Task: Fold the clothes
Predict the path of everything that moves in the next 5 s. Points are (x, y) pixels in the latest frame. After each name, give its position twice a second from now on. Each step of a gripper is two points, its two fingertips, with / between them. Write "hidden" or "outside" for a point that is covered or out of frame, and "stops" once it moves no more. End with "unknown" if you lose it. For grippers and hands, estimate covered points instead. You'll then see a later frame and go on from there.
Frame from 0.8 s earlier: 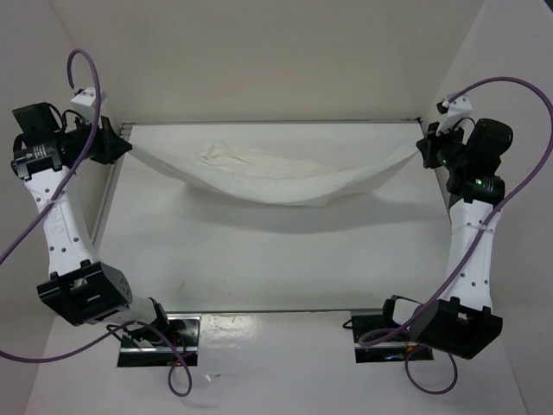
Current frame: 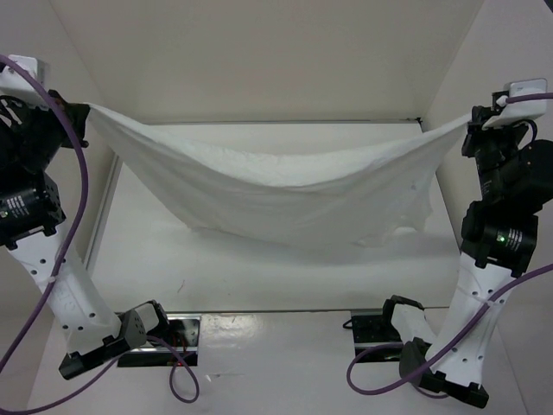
white T-shirt: (281, 190) (266, 194) (263, 170) (265, 155) (268, 180) (261, 219) (255, 235) (271, 223) (279, 221) stops
robot's left gripper: (87, 103)/(87, 103) (57, 75)/(57, 75) (53, 46)/(53, 46) (54, 54)/(54, 54) (50, 78)/(50, 78) (31, 104)/(31, 104) (24, 112)/(24, 112) (81, 117)/(81, 117) (139, 125)/(139, 125) (163, 125)/(163, 125) (182, 109)/(182, 109)
robot's right gripper: (478, 105)/(478, 105) (496, 90)/(496, 90) (487, 81)/(487, 81) (502, 77)/(502, 77) (519, 106)/(519, 106) (530, 114)/(530, 114) (535, 116)/(535, 116) (478, 125)/(478, 125) (425, 130)/(425, 130) (404, 142)/(404, 142) (395, 133)/(395, 133)

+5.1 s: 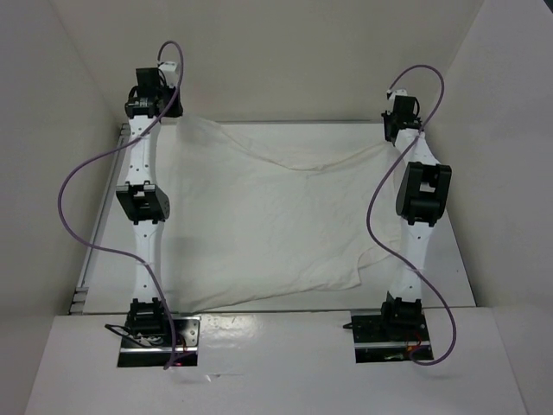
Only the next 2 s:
robot's left gripper: (181, 109)/(183, 109) (160, 94)/(186, 95) (139, 163)/(163, 160) (139, 188)/(167, 190) (145, 201)/(172, 202)
robot's right gripper: (393, 135)/(396, 134) (385, 122)/(405, 118) (326, 157)/(340, 143) (311, 172)/(321, 159) (311, 173)/(318, 163)

